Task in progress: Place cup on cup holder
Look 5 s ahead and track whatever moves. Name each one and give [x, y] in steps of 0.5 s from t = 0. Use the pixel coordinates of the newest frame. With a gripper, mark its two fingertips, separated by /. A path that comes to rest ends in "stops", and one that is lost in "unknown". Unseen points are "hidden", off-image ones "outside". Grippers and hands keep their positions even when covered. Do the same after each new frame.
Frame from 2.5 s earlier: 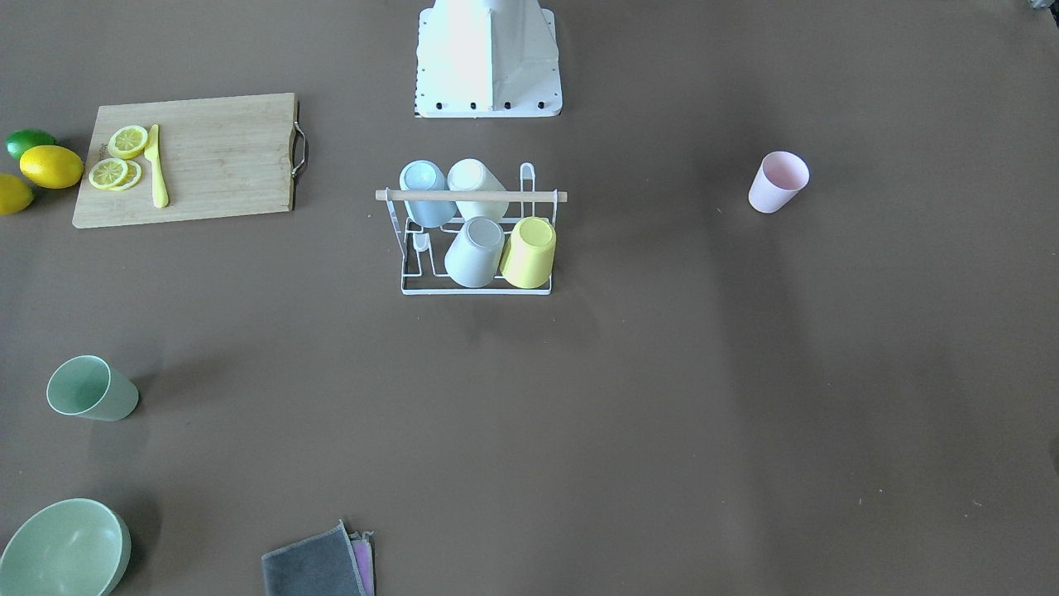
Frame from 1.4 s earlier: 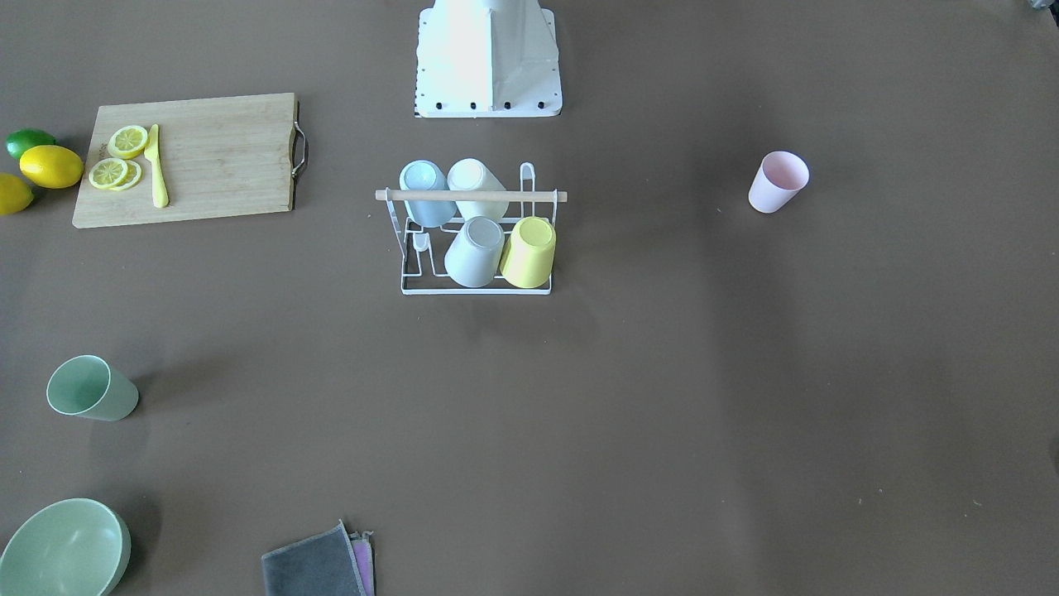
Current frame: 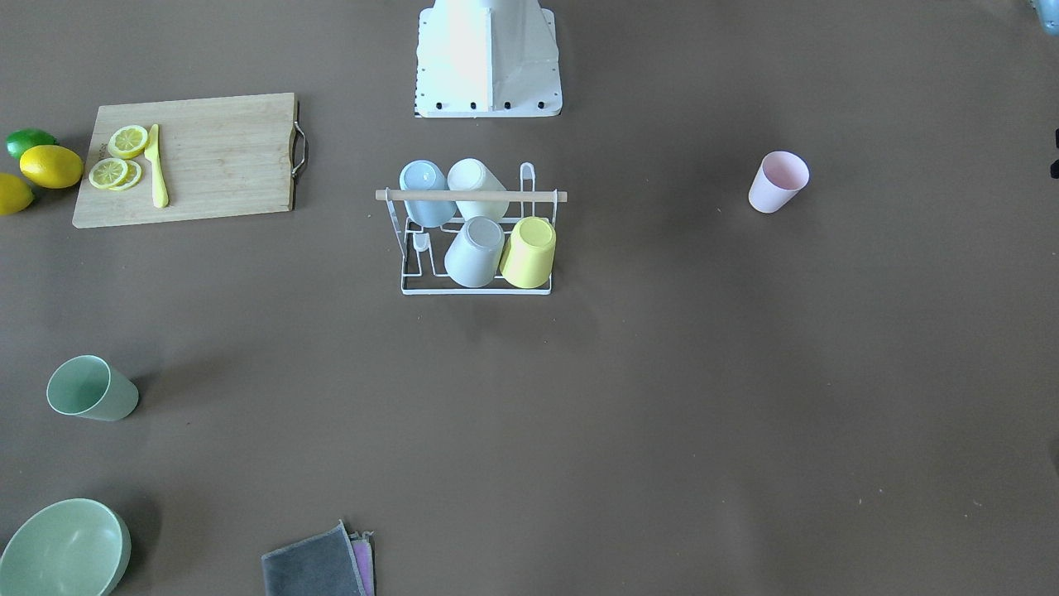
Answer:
robot's left gripper: outside/[1056, 173] outside/[1036, 181] outside/[1006, 185] [1023, 221]/[950, 188] [915, 222]/[863, 179] [869, 211]/[826, 166] [841, 189]/[797, 148] [818, 176]/[773, 138] [780, 179]/[743, 139] [771, 193]/[738, 152] [767, 193]/[736, 152]
robot's right gripper: outside [64, 315]/outside [123, 327]/[44, 352] [158, 349]/[86, 386] [158, 357]/[91, 399] [170, 361]/[106, 405] [165, 365]/[108, 417] [147, 359]/[98, 416] [143, 359]/[100, 418] [143, 363]/[106, 425] [129, 364]/[100, 429]

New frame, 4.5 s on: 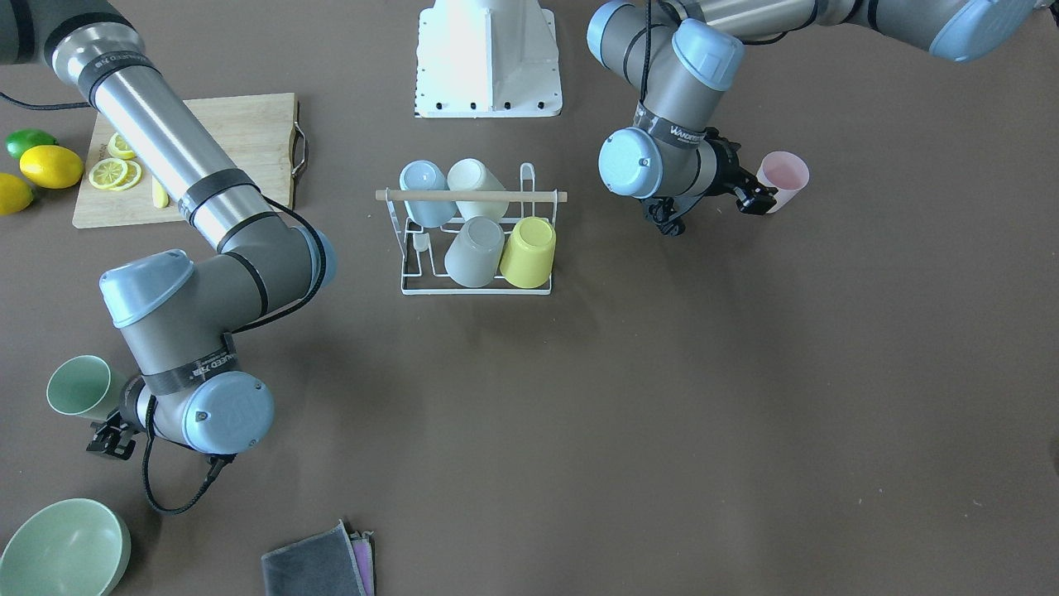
green cup: [91, 387] [91, 387] [91, 387] [91, 387] [90, 387] [89, 387] [88, 387] [86, 384] [90, 390] [107, 412] [124, 434]
pink cup: [778, 180] [780, 180] [782, 179] [784, 179] [785, 179] [785, 180] [786, 180] [790, 178] [796, 178] [807, 181] [818, 184]
robot's left gripper: [771, 193]/[738, 152] [766, 193]/[736, 152] [765, 191]/[737, 150] [774, 193]/[746, 153] [783, 198]/[757, 158] [790, 207]/[764, 166] [801, 205]/[775, 165] [806, 202]/[780, 163] [810, 202]/[784, 163] [815, 194]/[793, 162] [822, 193]/[800, 164]
robot's right gripper: [142, 363]/[106, 425] [128, 364]/[100, 429] [118, 361]/[93, 425] [109, 361]/[87, 426] [105, 361]/[83, 426] [105, 356]/[83, 421] [106, 352]/[84, 416] [106, 353]/[85, 414] [104, 362]/[88, 411] [102, 380]/[84, 433] [133, 394]/[104, 448]

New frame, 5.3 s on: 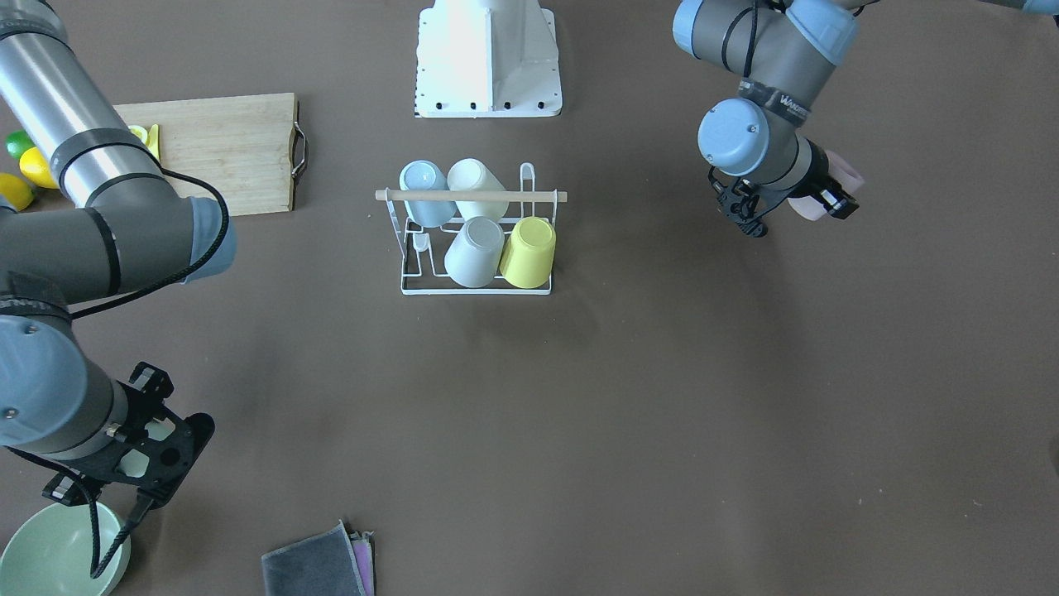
green cup: [136, 449] [137, 450] [139, 451] [149, 449] [196, 428] [322, 350] [391, 295] [408, 261] [424, 228] [424, 222] [422, 219]
pink cup: [826, 185] [838, 185] [850, 185] [849, 192] [806, 211] [750, 196] [692, 167] [631, 126] [573, 89] [545, 103] [528, 117]
robot's left gripper: [850, 201]/[822, 173] [886, 202]/[849, 174] [911, 193]/[865, 167] [889, 217]/[844, 191] [831, 249]/[786, 220] [778, 252]/[731, 222] [693, 207]/[649, 174] [587, 145]/[555, 110] [563, 126]/[538, 92] [535, 133]/[517, 98] [510, 146]/[496, 111]
robot's right gripper: [158, 421]/[120, 474] [176, 442]/[131, 492] [162, 431]/[115, 479] [169, 421]/[120, 470] [238, 395]/[193, 446] [361, 317]/[331, 371] [413, 265]/[394, 317] [426, 229]/[412, 279] [430, 205]/[417, 252] [432, 197]/[418, 242] [434, 197]/[421, 242]

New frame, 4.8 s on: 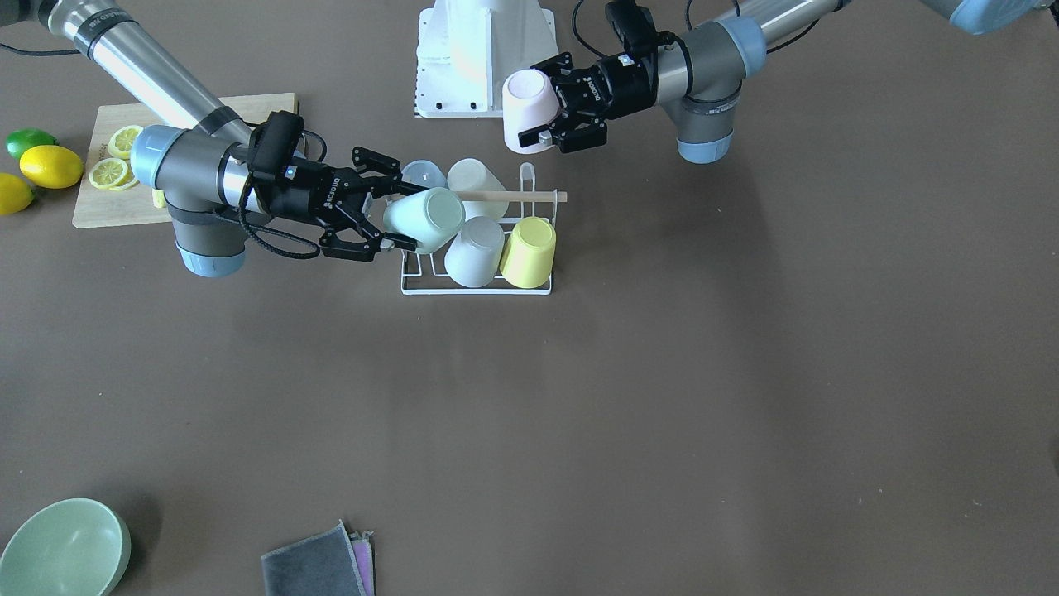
green cup: [424, 219] [419, 219] [415, 222] [414, 243] [414, 260] stops
pink cup: [529, 111] [527, 126] [524, 141] [522, 140] [520, 143] [523, 164] [525, 180] stops
robot's left gripper: [517, 140]/[502, 105] [506, 152]/[491, 118] [515, 172]/[497, 139] [513, 173]/[495, 139] [509, 169]/[492, 135] [510, 171]/[493, 137] [520, 176]/[496, 131] [523, 176]/[498, 130] [551, 200]/[520, 155] [597, 238]/[555, 195] [679, 285]/[625, 248]
robot's right gripper: [433, 197]/[419, 243] [432, 197]/[419, 241] [422, 199]/[409, 243] [413, 193]/[396, 247] [398, 194]/[380, 255] [314, 228]/[296, 293] [206, 263]/[179, 331] [165, 301]/[127, 354] [47, 357]/outside outside outside

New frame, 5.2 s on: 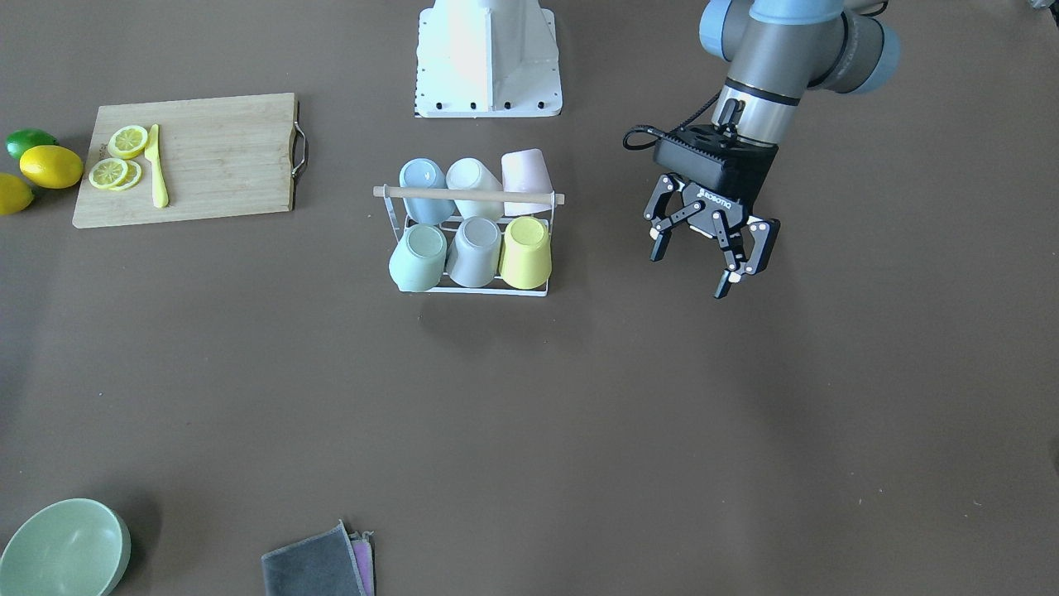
robot's left gripper: [715, 297]/[657, 263] [819, 302]/[751, 277] [914, 272]/[837, 257] [1041, 227]/[964, 227] outside outside outside stops

